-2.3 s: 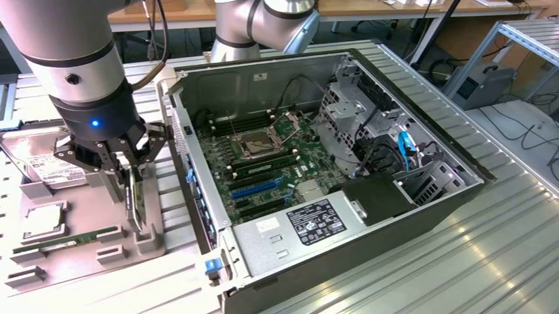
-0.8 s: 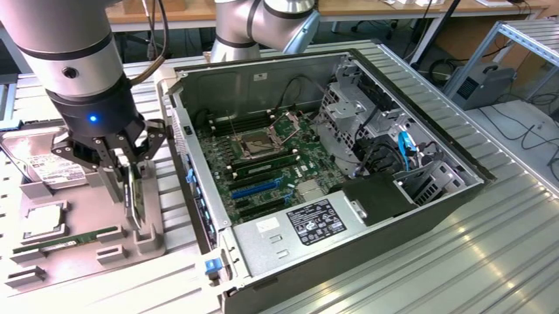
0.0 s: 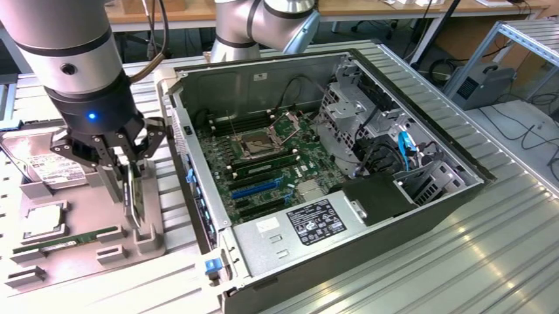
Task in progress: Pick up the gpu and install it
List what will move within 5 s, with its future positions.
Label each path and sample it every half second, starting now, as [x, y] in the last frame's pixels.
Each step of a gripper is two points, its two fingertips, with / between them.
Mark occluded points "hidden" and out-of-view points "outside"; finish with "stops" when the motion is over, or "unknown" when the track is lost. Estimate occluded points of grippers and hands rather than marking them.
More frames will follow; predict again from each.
graphics card: [134, 194] [134, 194] [133, 193] [133, 193] [131, 188] [128, 181] [124, 174] [124, 173] stops
gripper: [136, 173]/[124, 175] [136, 172]/[124, 174] [136, 171]/[124, 174] [136, 171]/[123, 173] [134, 167]/[122, 170] [131, 159]/[118, 162] [128, 149]/[114, 152] [127, 148]/[113, 150] stops

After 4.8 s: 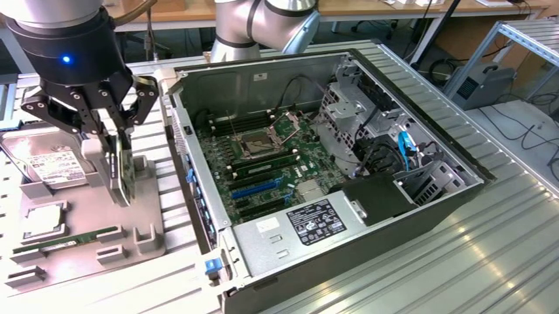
gripper: [126, 145]/[112, 147] [125, 144]/[111, 146] [125, 143]/[111, 145] [125, 142]/[110, 144] [124, 141]/[110, 143] [124, 139]/[110, 142] [123, 138]/[109, 141] [123, 137]/[109, 140] stops

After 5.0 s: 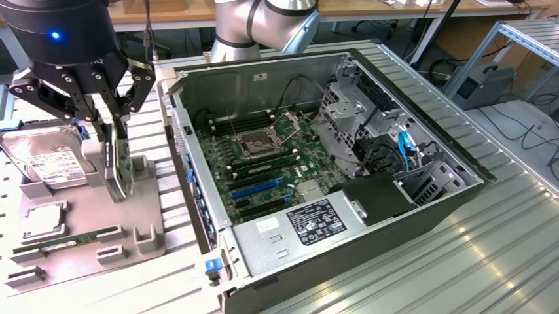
graphics card: [119, 160] [118, 159] [118, 157] [117, 155] [116, 154] [115, 152] [114, 150] [114, 149] stops
gripper: [122, 134]/[107, 136] [121, 132]/[107, 135] [121, 131]/[106, 133] [120, 129]/[105, 131] [119, 128]/[104, 130] [119, 126]/[104, 128] [118, 125]/[103, 127] [118, 123]/[103, 126] stops

